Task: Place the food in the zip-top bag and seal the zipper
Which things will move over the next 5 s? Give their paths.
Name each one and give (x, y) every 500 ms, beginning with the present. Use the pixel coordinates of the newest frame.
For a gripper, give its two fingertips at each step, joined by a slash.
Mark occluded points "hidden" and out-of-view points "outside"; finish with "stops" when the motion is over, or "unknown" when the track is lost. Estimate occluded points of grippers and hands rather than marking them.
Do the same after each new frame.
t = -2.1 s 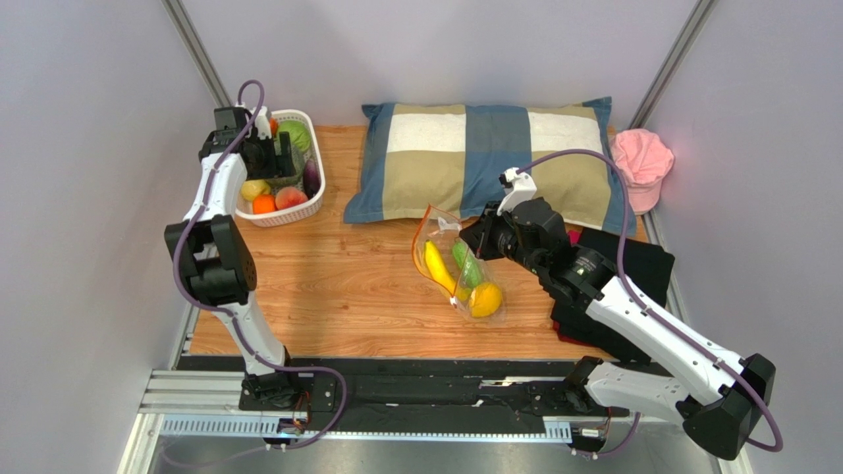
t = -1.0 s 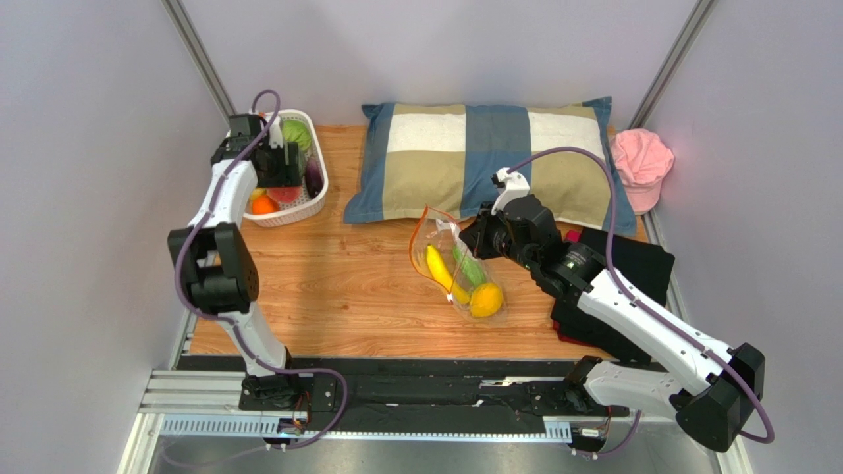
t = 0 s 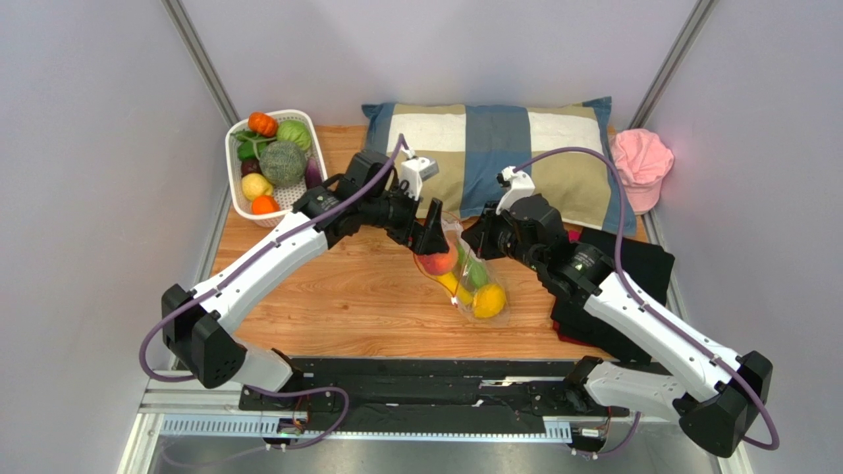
pink peach: (439, 257) (470, 292) (470, 292) (470, 292) (472, 289) (477, 278) (473, 269) (478, 265) (481, 267) stops
orange fruit: (265, 207) (265, 207) (265, 207) (265, 207) (272, 192) (399, 196) (432, 252) (443, 257) stops
yellow banana: (448, 280) (448, 273) (448, 273) (447, 273) (445, 274) (447, 278) (455, 280) (460, 277) (464, 278) stops
green bumpy cucumber: (473, 266) (478, 265) (478, 265) (478, 266) (479, 266) (481, 269) (490, 267) (493, 265) (497, 266) stops
robot's left gripper: (423, 232)/(448, 248) (284, 172)/(316, 171) (245, 197)/(275, 194) (252, 204)/(277, 202) (257, 179)/(276, 178) (387, 183)/(403, 193) (424, 221)/(449, 231) (279, 162)/(311, 156) (243, 165)/(273, 176) (246, 171)/(269, 189) (252, 182)/(270, 195)
robot's right gripper: (464, 233)/(464, 233) (467, 234)/(467, 234) (467, 234)/(467, 234) (467, 234)/(467, 234) (466, 234)/(466, 234) (465, 235)/(465, 235) (463, 228)/(463, 228) (475, 220)/(475, 220) stops

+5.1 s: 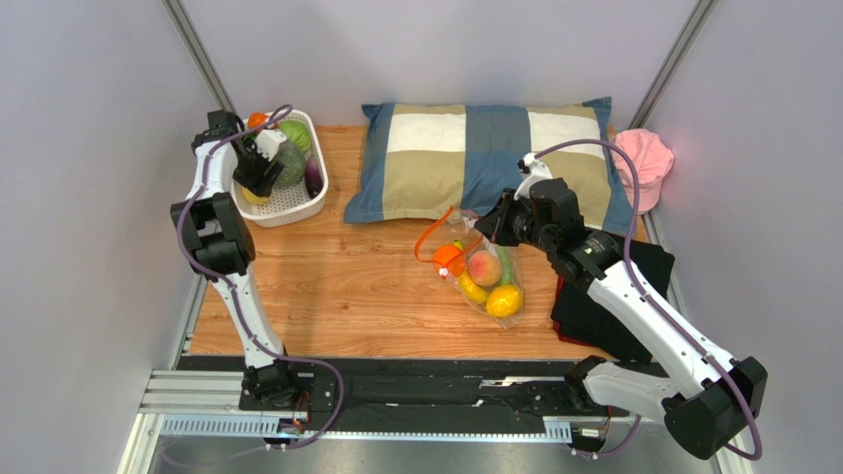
clear zip-top bag with orange zipper: (472, 262) (474, 265) (476, 269) (452, 254) stops
orange fruit: (449, 259) (450, 263) (450, 267) (430, 252) (442, 258) stops
pale yellow pear: (257, 190) (312, 192) (452, 244) (470, 271) (463, 280) (461, 281) stops
yellow banana: (468, 280) (470, 283) (473, 287) (442, 270) stops
yellow lemon: (504, 300) (507, 302) (510, 303) (471, 298) (473, 299) stops
green bumpy cucumber: (502, 266) (504, 267) (506, 269) (472, 256) (473, 258) (474, 260) (476, 261) (479, 262) stops
robot's left gripper: (250, 180)/(269, 194) (307, 144)/(328, 165) (440, 231)/(454, 245) (425, 202)/(446, 217) (272, 155)/(301, 149) (234, 145)/(258, 135) (223, 149)/(253, 155) (231, 160)/(252, 179) (239, 160)/(257, 180) (248, 168)/(257, 180) (233, 152)/(242, 161)

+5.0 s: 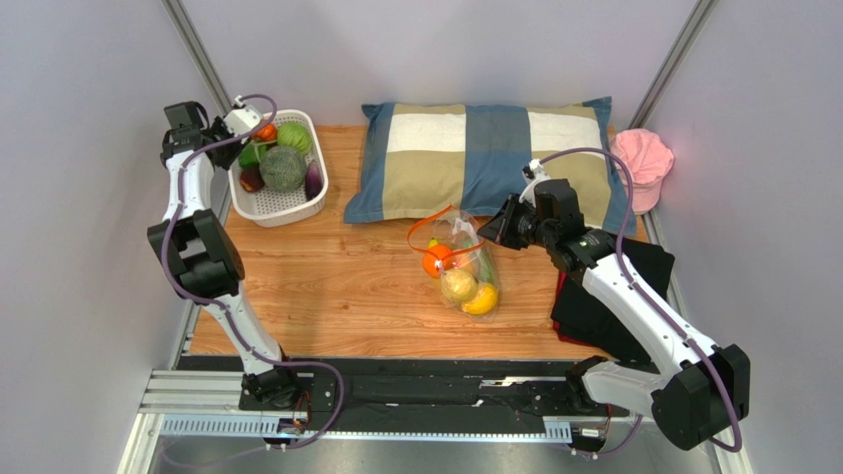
clear zip-top bag with orange zipper: (457, 259) (460, 259) (461, 259) (461, 259) (461, 259) (461, 259) (463, 260) (467, 265) (466, 272) (456, 278) (459, 281)
pink peach: hidden hidden hidden hidden hidden hidden (472, 267) (476, 268) (471, 271) (447, 274) (447, 276)
orange fruit: (439, 261) (441, 258) (443, 257) (441, 257) (441, 257) (442, 257) (444, 257) (449, 261) (447, 275) (438, 295) (441, 299)
pale yellow pear: (458, 286) (460, 284) (461, 284) (460, 284) (458, 284) (459, 284) (460, 284) (464, 287) (471, 294) (471, 301) (472, 302)
dark red apple: (252, 179) (254, 180) (254, 182) hidden hidden hidden hidden (439, 227) (463, 250) (470, 268) (470, 272)
green bumpy cucumber: (483, 265) (486, 265) (489, 265) (489, 265) (489, 265) (489, 265) (491, 265) (496, 267) (488, 267) (457, 261) (456, 263)
robot's left gripper: (231, 148)/(238, 154) (245, 134)/(264, 147) (235, 170)/(259, 182) (241, 172)/(262, 188) (243, 169)/(259, 185) (230, 149)/(250, 165) (345, 154)/(359, 179) (445, 227)/(452, 245) (448, 228)/(458, 255) (419, 262)/(416, 301) (442, 301)/(435, 338)
robot's right gripper: (480, 231)/(480, 231) (481, 230)/(481, 230) (482, 230)/(482, 230) (482, 231)/(482, 231) (481, 234)/(481, 234) (482, 234)/(482, 234) (482, 232)/(482, 232) (477, 232)/(477, 232) (473, 233)/(473, 233) (467, 239)/(467, 239) (462, 242)/(462, 242)

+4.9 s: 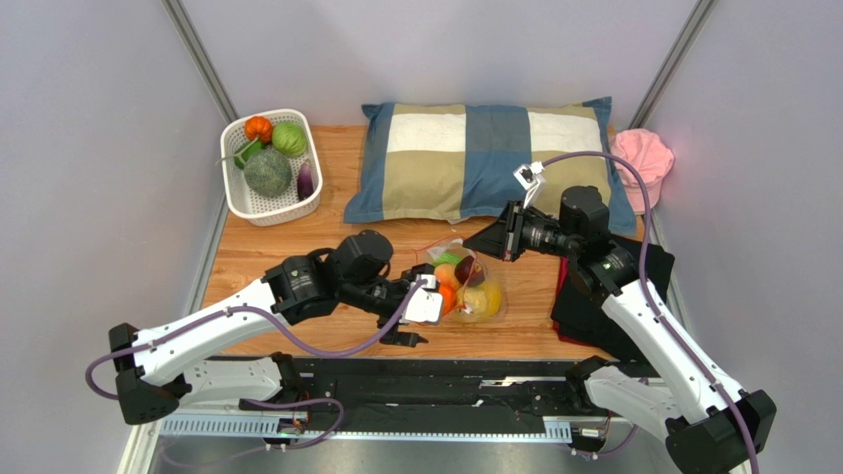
clear zip-top bag with orange zipper: (460, 280) (458, 282) (452, 291) (458, 292) (464, 291) stops
orange fruit: (441, 299) hidden (445, 299) (451, 298) (459, 298) stops
pale yellow pear: (473, 302) (469, 304) (468, 317) (474, 316) (487, 311) stops
yellow lemon: (485, 300) (482, 302) (479, 322) (484, 330) (496, 323) stops
green bumpy cucumber: (457, 263) (454, 263) hidden hidden hidden hidden hidden hidden (443, 294) stops
robot's left gripper: (437, 298)/(428, 340) (442, 311)/(442, 318) (447, 310)/(447, 310) (464, 292)/(464, 292) (479, 291)/(479, 291) (478, 286)/(479, 291) (484, 255)/(484, 289) (502, 268)/(498, 288) (496, 282)/(496, 282) (472, 273)/(472, 273) (436, 260)/(436, 260)
robot's right gripper: (464, 242)/(464, 242) (458, 247)/(458, 247) (446, 252)/(461, 241) (506, 301)/(519, 273) (493, 305)/(502, 284) (491, 286)/(491, 286) (492, 289)/(492, 289) (492, 289)/(492, 289) (495, 289)/(495, 289) (502, 291)/(502, 291) (512, 286)/(512, 286)

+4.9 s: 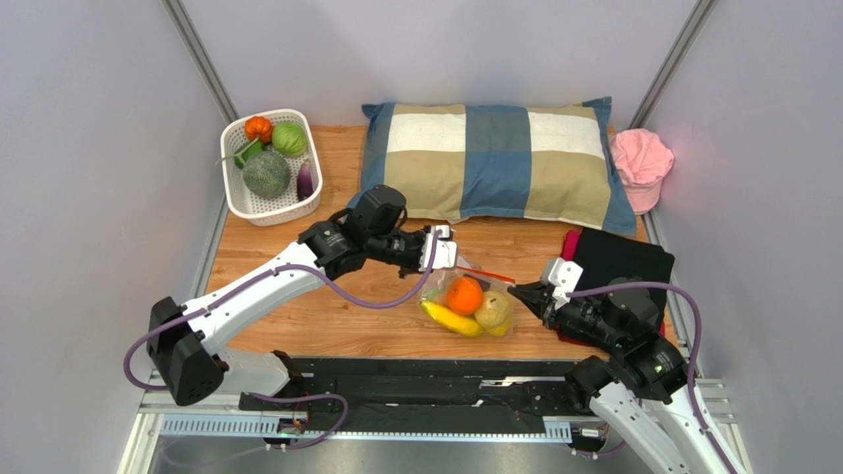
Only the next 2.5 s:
pale yellow pear: (491, 309) (489, 301) (487, 301) (489, 301) (492, 300) (491, 290)
green bumpy cucumber: (444, 295) (436, 295) (431, 302) (436, 316) (441, 319) (439, 312)
robot's left gripper: (449, 266)/(449, 266) (406, 253)/(406, 253) (380, 263)/(380, 264) (421, 260)/(421, 296) (444, 274)/(442, 310) (406, 230)/(421, 262)
robot's right gripper: (508, 289)/(508, 289) (518, 282)/(518, 282) (514, 283)/(514, 283) (495, 278)/(495, 278) (497, 280)/(497, 280) (507, 263)/(507, 263)

